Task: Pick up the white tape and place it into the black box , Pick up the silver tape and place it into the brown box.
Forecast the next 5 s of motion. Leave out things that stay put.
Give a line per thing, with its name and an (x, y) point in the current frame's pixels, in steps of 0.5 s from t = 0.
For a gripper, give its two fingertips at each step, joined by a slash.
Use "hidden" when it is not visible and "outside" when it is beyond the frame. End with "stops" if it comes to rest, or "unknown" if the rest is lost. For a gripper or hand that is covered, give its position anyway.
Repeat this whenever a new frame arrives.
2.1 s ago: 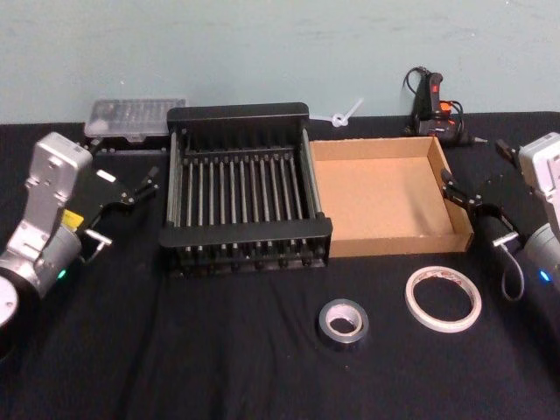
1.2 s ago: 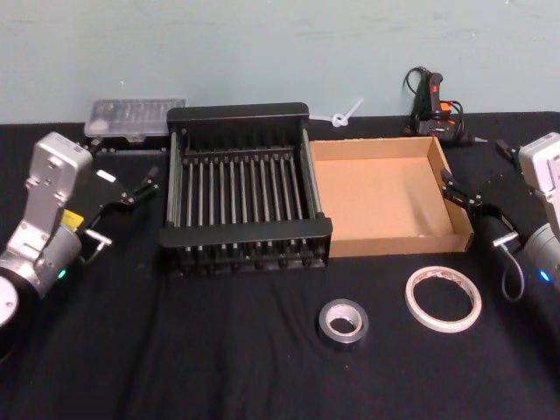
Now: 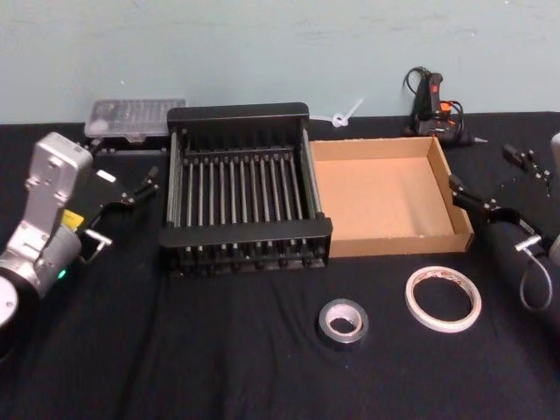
robot's right gripper: (451, 176)/(502, 151) (448, 211)/(494, 186) (436, 251)/(480, 227) (432, 274)/(473, 250) (428, 285)/(469, 261) (427, 293)/(466, 271) (425, 295)/(465, 273) (427, 294)/(467, 272) (426, 294)/(467, 272) (431, 290)/(461, 274) (441, 286)/(453, 280)

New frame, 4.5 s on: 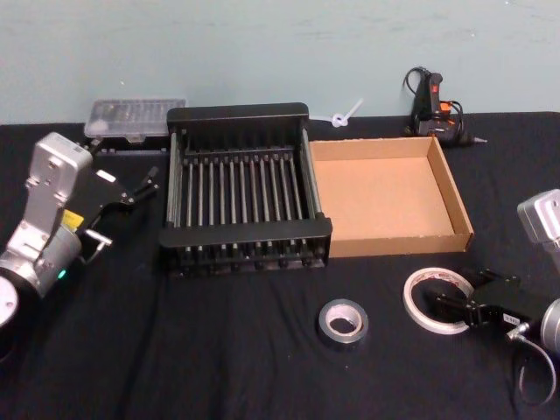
white tape roll: (441, 301) (434, 305) (429, 308) (429, 306) (425, 287) (410, 234) (387, 196) (352, 176) (312, 171) (288, 173) (277, 182)
robot's right gripper: (431, 290)/(461, 274) (441, 286)/(453, 280) (447, 284)/(451, 282) (447, 284)/(451, 282) (443, 262)/(447, 260) (428, 210)/(433, 208) (406, 170)/(411, 168) (369, 151)/(373, 149) (323, 146)/(327, 143) (299, 148)/(303, 145) (297, 148)/(300, 144)

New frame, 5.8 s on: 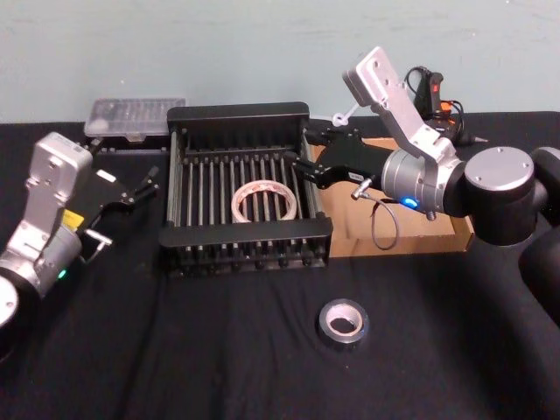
robot's right gripper: (288, 154)/(305, 138) (280, 161)/(312, 131) (286, 157)/(322, 125) (319, 168)/(355, 133) (345, 232)/(377, 193) (342, 287)/(368, 245) (341, 310)/(365, 266) (340, 321)/(363, 277) (337, 322)/(360, 279) (338, 322)/(361, 279) (340, 317)/(357, 284)

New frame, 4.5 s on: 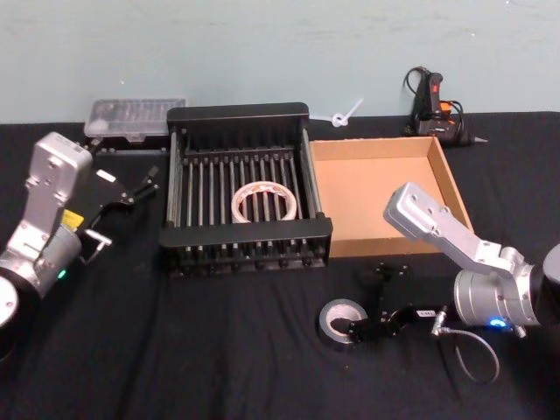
silver tape roll: (343, 325) (343, 325) (347, 324) (350, 323) (350, 319) (370, 246) (394, 192) (400, 182) (403, 195) (404, 202) (404, 202)
robot's right gripper: (338, 322)/(361, 279) (340, 317)/(357, 284) (346, 306)/(353, 293) (349, 303)/(353, 296) (350, 297)/(354, 291) (374, 226)/(378, 220) (400, 173)/(406, 168) (407, 165)/(412, 161) (405, 166)/(413, 160) (394, 172)/(419, 154) (388, 178)/(426, 149)

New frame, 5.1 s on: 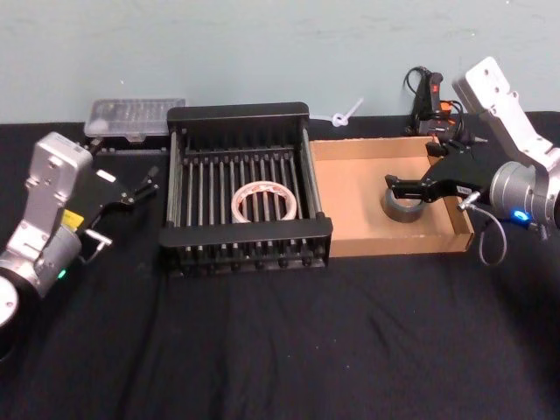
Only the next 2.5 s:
robot's right gripper: (388, 178)/(426, 150) (396, 154)/(440, 127) (424, 149)/(473, 120) (430, 154)/(479, 126) stops

